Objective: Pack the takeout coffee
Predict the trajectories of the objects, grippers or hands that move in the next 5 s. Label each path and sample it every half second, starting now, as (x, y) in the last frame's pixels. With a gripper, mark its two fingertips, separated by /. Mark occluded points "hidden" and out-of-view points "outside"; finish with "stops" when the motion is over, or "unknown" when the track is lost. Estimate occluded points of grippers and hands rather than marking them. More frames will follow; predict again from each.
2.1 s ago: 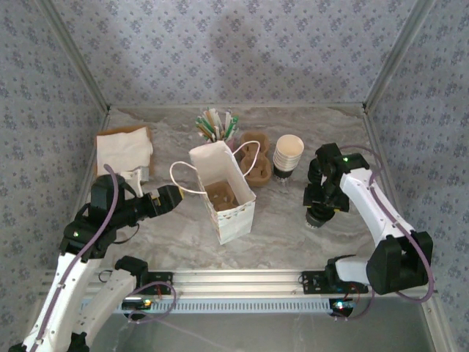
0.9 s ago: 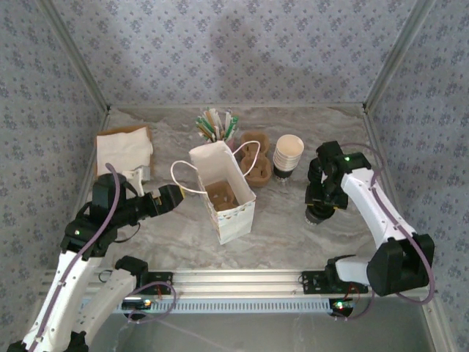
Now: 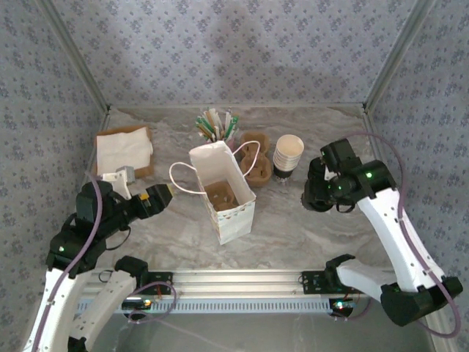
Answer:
black lidded coffee cup: (316, 198) (317, 191) (300, 183) (278, 174) (255, 170) (239, 173) (229, 180) (224, 183) (222, 187) (224, 194) (229, 202)
robot's left gripper: (149, 196)/(170, 188) (141, 192)/(164, 184) (141, 188)/(166, 180) (140, 188)/(164, 179) (126, 172)/(146, 157) (138, 155)/(154, 142) (153, 150)/(168, 139) (161, 147)/(175, 138) (167, 144)/(181, 137) (177, 146)/(191, 140) (187, 161)/(201, 156)
robot's right gripper: (311, 194)/(332, 196) (318, 190)/(340, 192) (307, 184)/(327, 184) (289, 175)/(306, 173) (261, 171)/(280, 165) (240, 175)/(261, 166) (227, 181)/(247, 170) (221, 183)/(240, 172) (218, 186)/(237, 175) (218, 194)/(236, 183) (221, 199)/(240, 187)

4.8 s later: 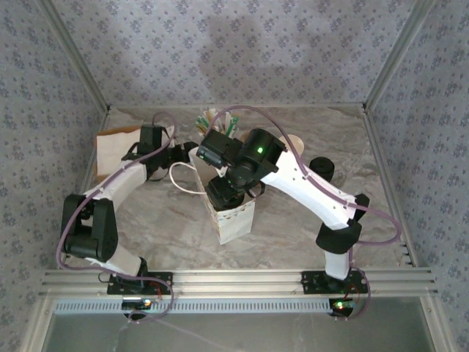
black lidded coffee cup: (227, 199) (233, 207) (240, 216) (245, 220) (249, 218) (251, 219) (251, 225) (253, 228) (256, 230) (259, 232) (260, 232)
white paper bag with handles: (224, 193) (227, 199) (231, 205) (235, 210) (238, 213) (240, 215) (239, 217) (240, 218) (242, 219) stops
brown cardboard cup carrier: (223, 200) (226, 204) (228, 207) (231, 210) (235, 214) (236, 216) (235, 218) (236, 219) (238, 219) stops
robot's left gripper: (185, 156)/(199, 151) (190, 166)/(204, 162) (198, 174)/(213, 172) (189, 174)/(204, 170) (201, 175)/(216, 172) (209, 176)/(224, 174) stops
robot's right gripper: (220, 198)/(238, 186) (229, 203)/(247, 191) (237, 215)/(254, 203) (239, 219)/(256, 206) (240, 221)/(257, 208) (245, 215)/(262, 203) (242, 225)/(259, 212) (245, 230)/(261, 217) (246, 233)/(262, 220) (250, 235)/(266, 222) (250, 235)/(266, 222)

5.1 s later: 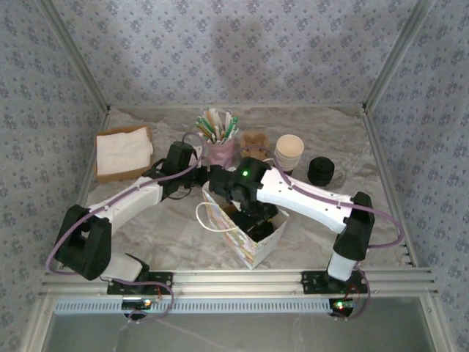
robot's left gripper: (210, 177)/(225, 175) (210, 175)/(225, 173) (210, 175)/(225, 173) (210, 175)/(225, 173) (181, 170)/(202, 164) (166, 201)/(184, 195) (177, 211)/(190, 207) (183, 209)/(196, 206) stops

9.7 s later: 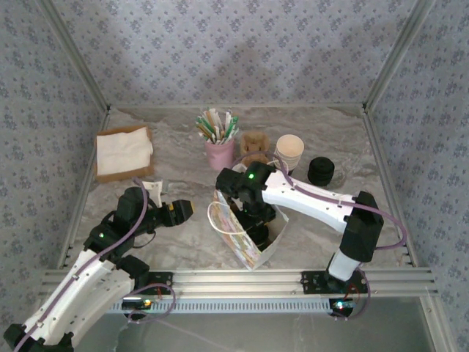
black lidded coffee cup: (256, 235) (255, 235) (255, 235) (255, 235) (254, 235) (254, 235) (255, 235) (255, 233) (251, 230) stops

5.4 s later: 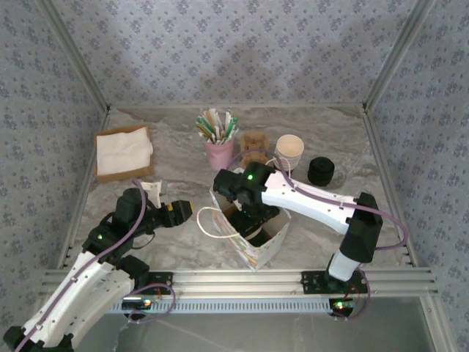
robot's left gripper: (178, 208)/(192, 205) (178, 208)/(192, 205) (178, 208)/(192, 205) (178, 208)/(192, 205) (178, 208)/(192, 205) (178, 208)/(192, 206) (178, 208)/(192, 206) (171, 207)/(184, 205) (161, 206)/(173, 206) (177, 204)/(183, 203) (192, 208)/(196, 207)

